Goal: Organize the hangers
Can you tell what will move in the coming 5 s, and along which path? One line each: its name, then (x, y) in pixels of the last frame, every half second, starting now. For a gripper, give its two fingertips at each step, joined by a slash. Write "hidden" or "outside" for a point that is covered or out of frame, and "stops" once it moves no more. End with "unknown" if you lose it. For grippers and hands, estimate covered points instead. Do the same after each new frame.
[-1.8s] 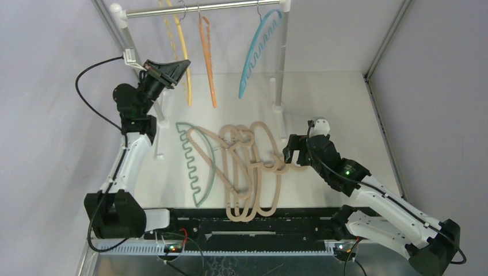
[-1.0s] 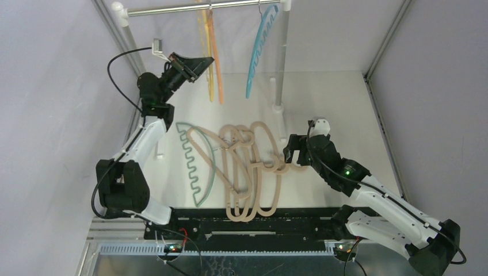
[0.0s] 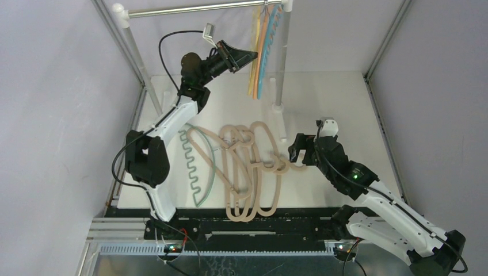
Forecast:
green hanger: (198, 162) (198, 162) (198, 162) (198, 162) (198, 162) (198, 162) (198, 161) (199, 156) (200, 146) (191, 124) (191, 77)
robot's left gripper: (259, 54)/(259, 54) (248, 60)/(253, 59) (212, 81)/(223, 81) (201, 136)/(219, 133) (206, 161)/(221, 158) (208, 171)/(219, 169) (211, 175)/(216, 173) (215, 173)/(215, 173) (216, 153)/(216, 153) (207, 130)/(207, 130) (205, 88)/(205, 88)

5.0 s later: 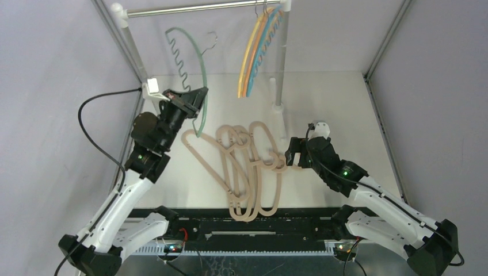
yellow hanger: (249, 51) (250, 50) (252, 50) (252, 51) (256, 50) (263, 50) (269, 50) (273, 49) (274, 48) stops
orange hanger: (255, 50) (256, 49) (258, 49) (258, 51) (262, 49) (268, 49) (274, 49) (278, 48) stops
blue hanger: (262, 50) (262, 48) (264, 49) (264, 49) (268, 48) (273, 48) (278, 48) (282, 47) stops
green hanger: (191, 77) (202, 60) (211, 50) (224, 47) (241, 48) (252, 50) (262, 51) (267, 51) stops
robot's left gripper: (205, 88)/(205, 88) (214, 62)/(214, 62) (222, 55)/(222, 55) (234, 51)/(234, 51) (257, 53)/(257, 53) (261, 63)/(263, 62) (243, 84)/(254, 82) (224, 135)/(240, 133) (226, 163)/(238, 162) stops

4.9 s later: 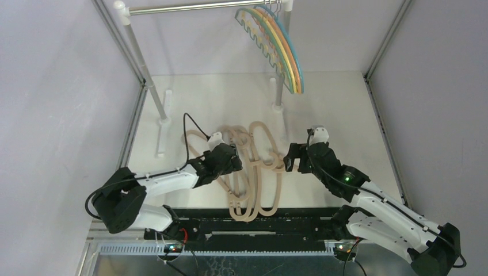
beige hanger: (221, 162) (221, 162) (220, 159) (215, 147) (199, 80) (200, 45) (208, 44) (213, 43) (221, 46) (223, 50) (230, 53)
robot's left gripper: (223, 166)/(240, 162) (228, 165)/(242, 162) (233, 166)/(236, 165) (230, 158)/(230, 158) (216, 87)/(216, 87) (220, 53)/(220, 53) (226, 48)/(226, 48) (226, 42)/(226, 42) (231, 43)/(237, 35) (221, 67)/(237, 55) (200, 91)/(218, 84)

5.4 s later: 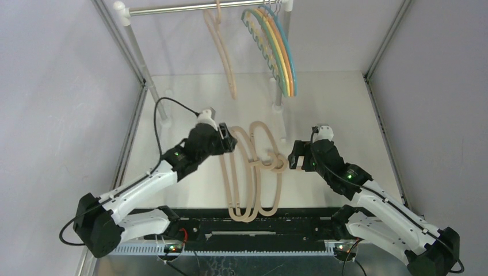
beige hanger: (236, 172) (236, 172) (236, 172) (235, 172) (229, 170) (213, 145) (197, 120) (190, 94) (187, 69) (184, 45) (188, 45)
robot's left gripper: (223, 142)/(235, 140) (238, 170)/(248, 170) (243, 177)/(253, 176) (246, 179)/(252, 178) (242, 178)/(242, 178) (216, 145)/(216, 145) (203, 128)/(203, 128) (201, 86)/(201, 86) (198, 55)/(198, 55) (192, 42)/(192, 42) (195, 48)/(195, 46)

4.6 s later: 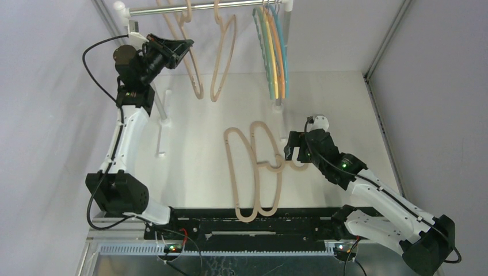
beige hanger: (183, 45) (189, 44) (198, 43) (209, 42) (217, 43) (222, 50) (220, 53) stops
robot's left gripper: (192, 42)/(192, 42) (196, 48)/(196, 46) (206, 43)/(207, 41) (224, 42)/(226, 40) (219, 48)/(225, 41) (201, 68)/(210, 62) (225, 149)/(233, 148) (243, 173)/(253, 173) (254, 177)/(264, 178) (255, 182)/(264, 182) (255, 184)/(258, 184)

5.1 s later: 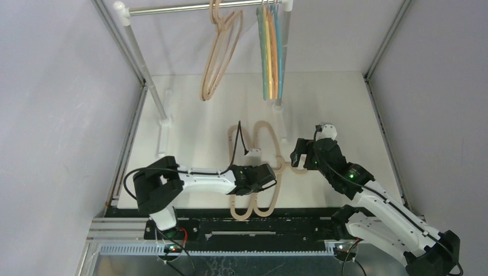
beige hanger: (243, 172) (237, 162) (203, 155) (190, 121) (188, 81) (191, 60) (195, 47) (197, 47) (198, 48) (203, 52) (208, 53)
robot's left gripper: (255, 184)/(257, 184) (248, 174)/(250, 174) (215, 167)/(217, 166) (200, 127)/(201, 126) (201, 89)/(202, 88) (203, 64)/(203, 63) (205, 49)/(205, 48) (205, 42)/(205, 41) (207, 50)/(207, 46) (195, 78)/(201, 71) (238, 154)/(255, 155)

